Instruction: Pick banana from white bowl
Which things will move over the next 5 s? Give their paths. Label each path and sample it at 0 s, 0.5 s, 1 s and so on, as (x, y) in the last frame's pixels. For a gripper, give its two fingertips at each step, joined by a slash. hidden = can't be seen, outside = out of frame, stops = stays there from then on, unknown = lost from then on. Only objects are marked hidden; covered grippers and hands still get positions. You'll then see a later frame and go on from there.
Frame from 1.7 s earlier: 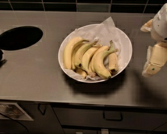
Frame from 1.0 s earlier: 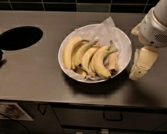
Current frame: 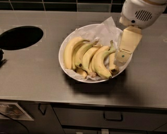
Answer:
robot gripper: (117, 65)/(121, 23) (105, 63)/(109, 24) (97, 65)/(103, 27) (93, 69)/(102, 32) (95, 73)/(108, 37) (97, 78)/(116, 45) (92, 78)/(114, 45) (87, 75)/(109, 43) (87, 75)/(109, 43) (85, 76)/(107, 44) (81, 80)/(103, 47)

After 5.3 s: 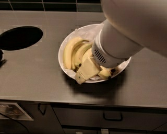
robot gripper: (78, 82)/(100, 49) (81, 77)/(99, 50) (84, 72)/(98, 52) (86, 68)/(97, 53) (86, 68)/(97, 53) (86, 68)/(97, 53) (86, 68)/(97, 53) (86, 69)/(98, 53) (87, 70)/(99, 55) (88, 71)/(100, 56) (89, 72)/(101, 57)

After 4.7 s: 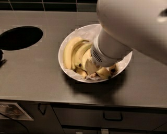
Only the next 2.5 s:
robot gripper: (89, 71)/(100, 56) (90, 72)/(101, 57) (91, 74)/(102, 58) (91, 73)/(102, 59) (92, 72)/(101, 60) (92, 71)/(101, 60)

